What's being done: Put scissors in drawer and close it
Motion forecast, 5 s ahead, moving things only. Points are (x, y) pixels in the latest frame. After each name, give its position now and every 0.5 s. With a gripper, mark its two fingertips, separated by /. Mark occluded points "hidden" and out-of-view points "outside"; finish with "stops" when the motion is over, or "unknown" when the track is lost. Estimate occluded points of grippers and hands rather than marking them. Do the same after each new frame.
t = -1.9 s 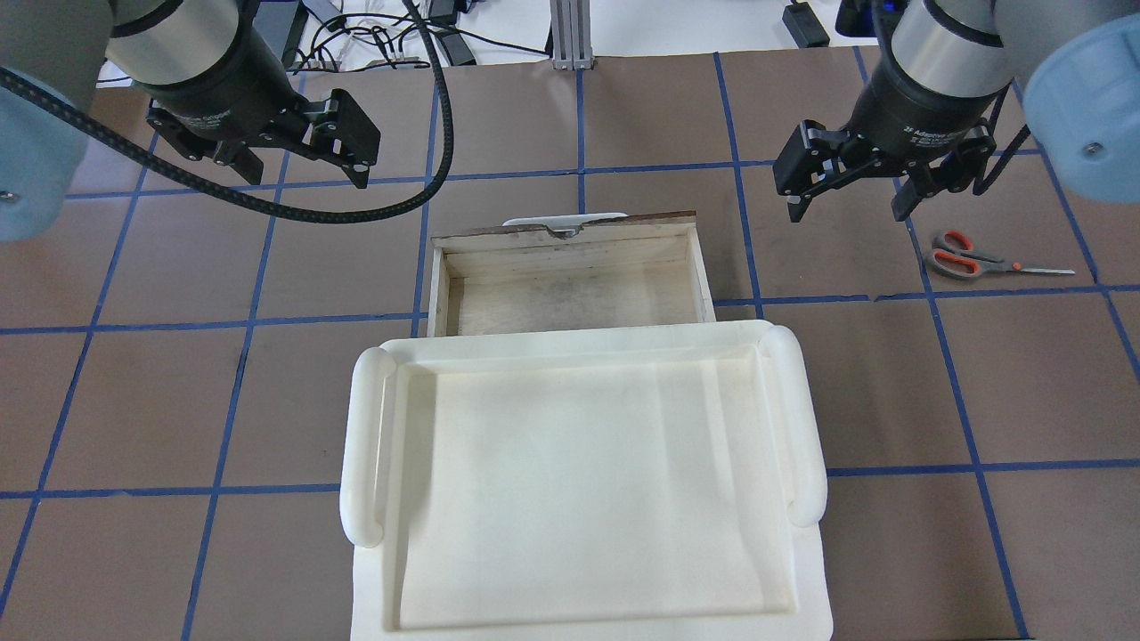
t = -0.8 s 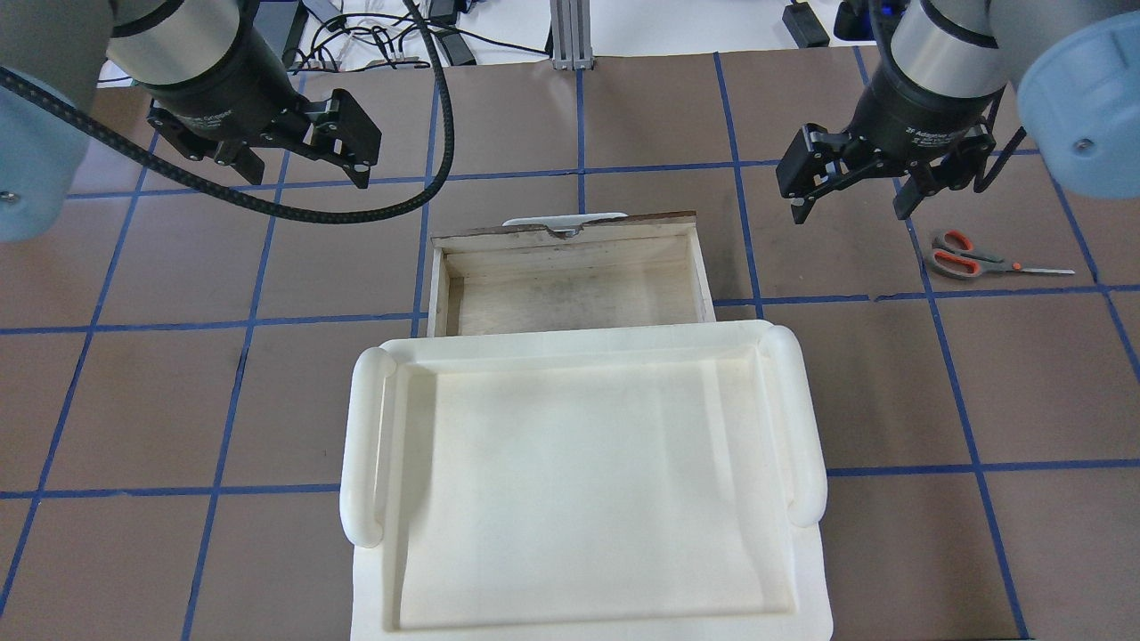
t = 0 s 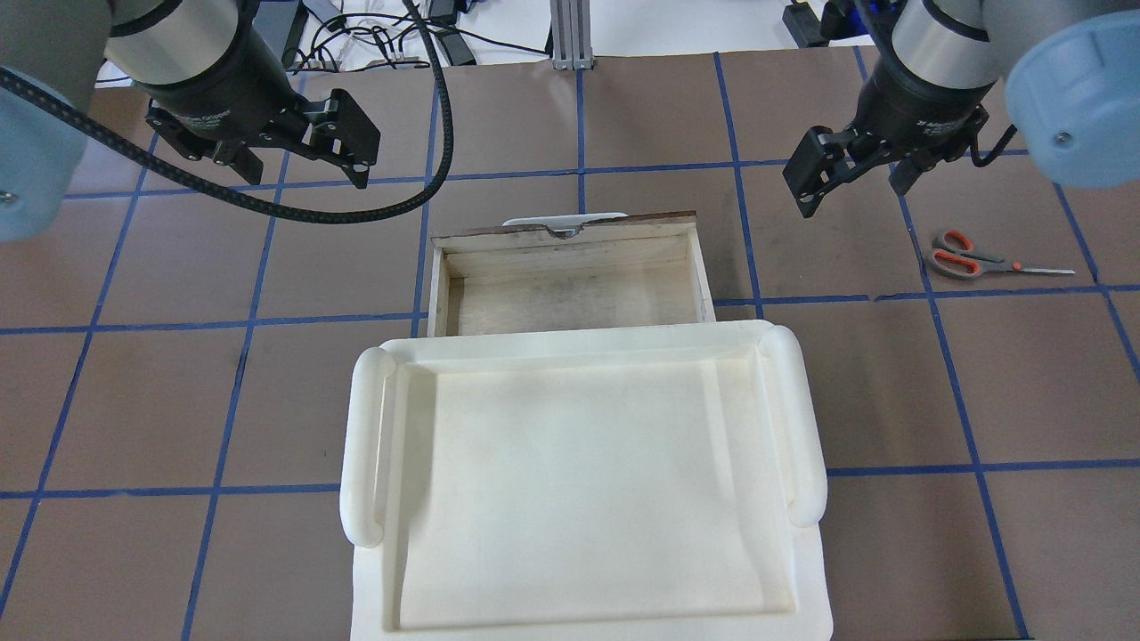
robot's right gripper: (806, 209)/(892, 189) (844, 200)/(922, 168) (942, 205)/(991, 156) (1007, 210)/(1028, 152) (1031, 227)/(1034, 171) (1018, 245)/(1012, 192) (1006, 266)/(994, 215) (1007, 279)/(992, 230) (1008, 285)/(992, 237) stops

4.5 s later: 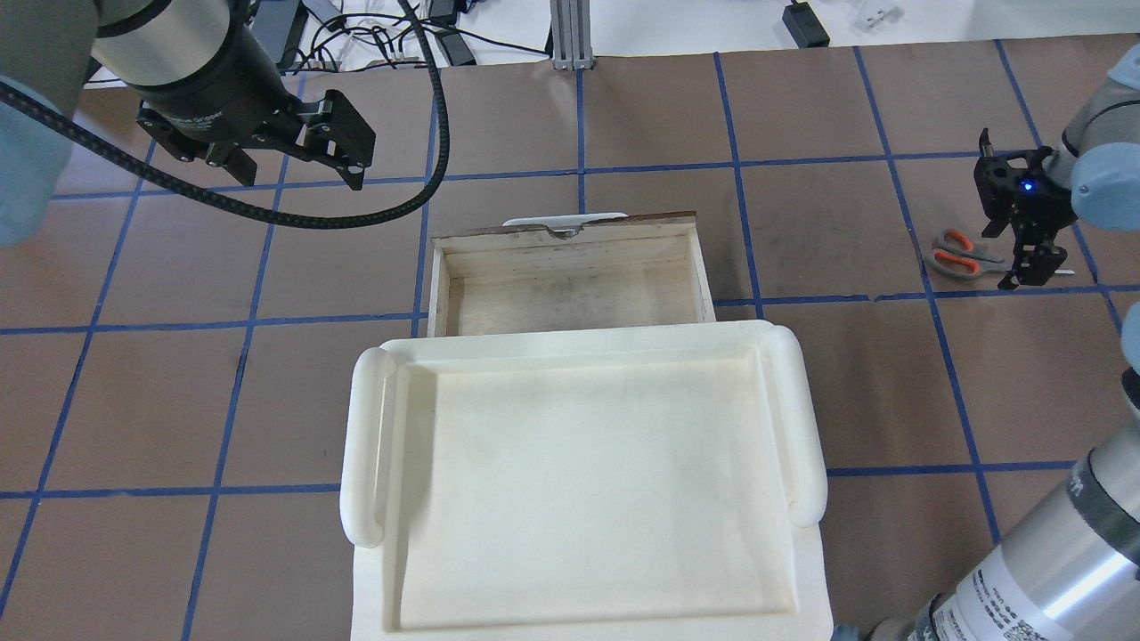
orange and grey scissors: (990, 260) (991, 258) (992, 256) (1000, 245) (1016, 219) (976, 190) (882, 175) (770, 198) (671, 233) (606, 268) (569, 290)
robot's left gripper: (256, 177)/(355, 179) (240, 177)/(338, 177) (238, 182)/(336, 181) (240, 192)/(337, 191) stops
robot's right gripper: (1005, 284)/(990, 236) (1000, 286)/(987, 240) (1002, 278)/(991, 246) (1012, 257)/(1005, 239) (1032, 233)/(1024, 214) (998, 196)/(991, 174) (896, 185)/(893, 162) (763, 209)/(764, 186) (673, 256)/(675, 233) (612, 296)/(613, 272) (576, 311)/(575, 288)

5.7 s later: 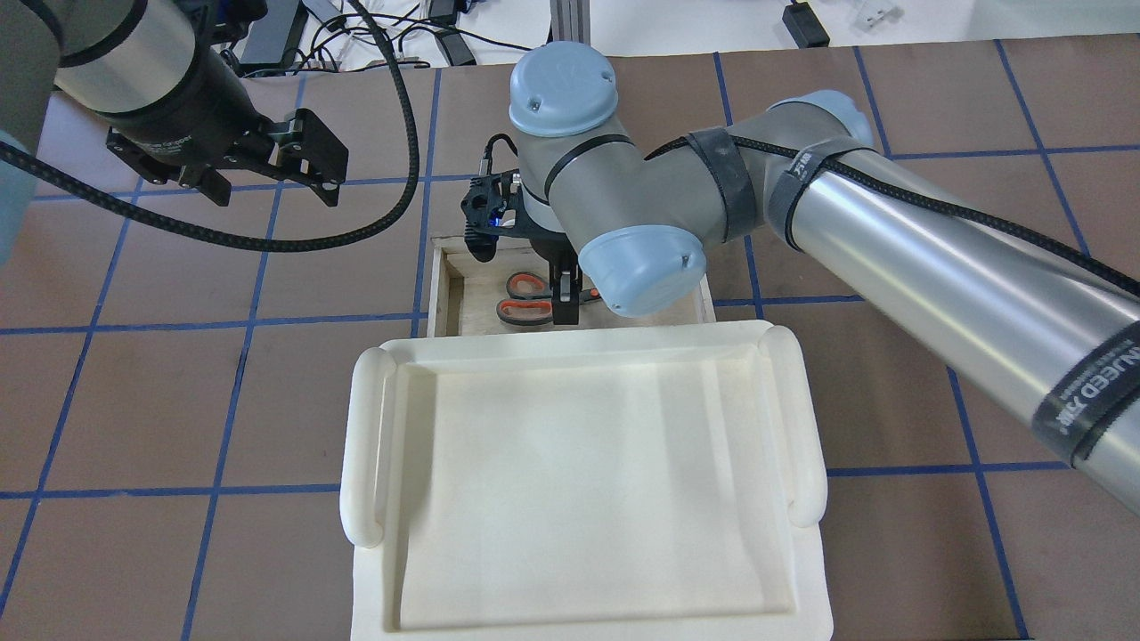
robot's left gripper: (236, 193)/(334, 193) (296, 196)/(381, 191) (376, 262)/(451, 261) (442, 210)/(512, 204) (514, 168)/(583, 159) (536, 168)/(600, 162) (532, 196)/(593, 193) (545, 222)/(605, 216) (548, 229)/(608, 224) (553, 236)/(615, 231) (559, 245)/(624, 240)
robot's right gripper: (566, 307)/(576, 242) (610, 242)/(661, 190) (714, 213)/(795, 186) (803, 224)/(898, 206) (813, 225)/(911, 210) (817, 225)/(915, 212) (828, 236)/(926, 225) (832, 236)/(931, 226) (832, 235)/(931, 226) stops

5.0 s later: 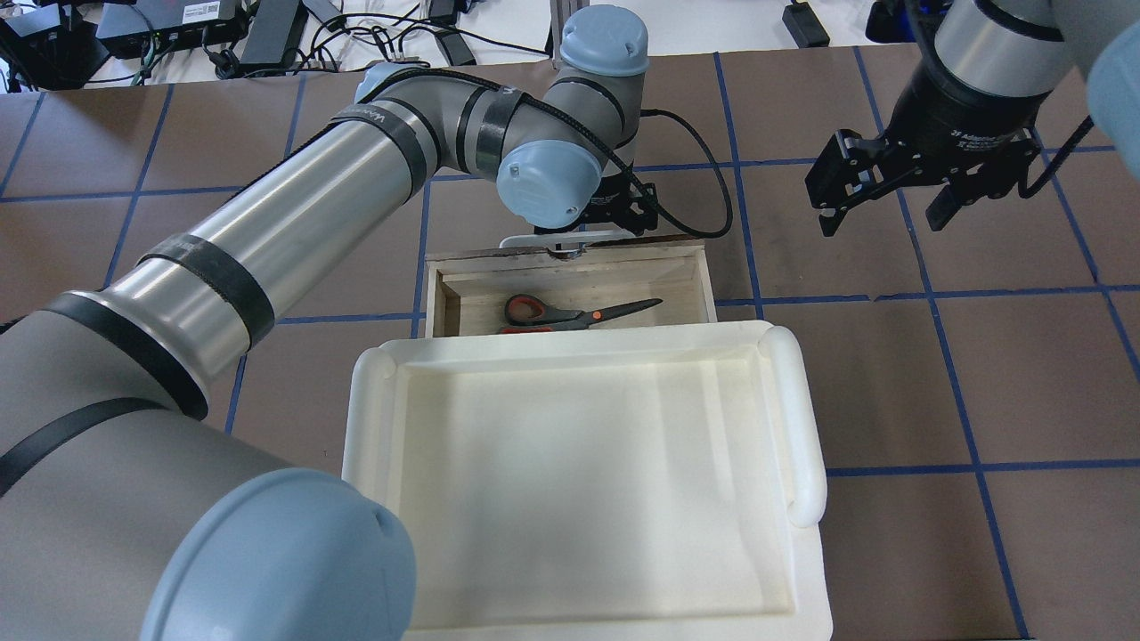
wooden drawer with white handle: (570, 306) (572, 324) (572, 345) (572, 377) hidden hidden hidden hidden hidden hidden hidden
robot's left gripper: (559, 246)/(623, 242) (554, 260)/(619, 255) (542, 282)/(610, 277) (539, 319)/(610, 316) (541, 351)/(613, 348) (538, 347)/(612, 345) (513, 270)/(589, 264) (419, 222)/(503, 218) (321, 215)/(414, 213) (291, 190)/(389, 186) (249, 192)/(346, 183)

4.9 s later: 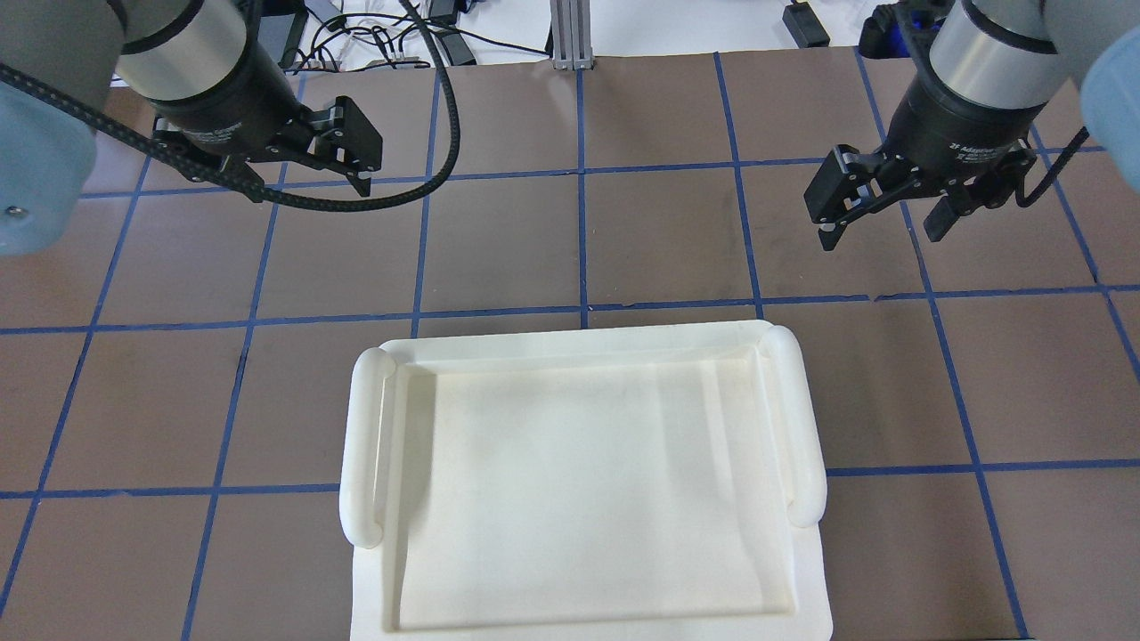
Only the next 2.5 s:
robot's left gripper: (266, 194)/(364, 187) (211, 183)/(308, 172) (247, 172)/(345, 167) (258, 167)/(356, 161) (254, 178)/(353, 173) (253, 191)/(351, 184)

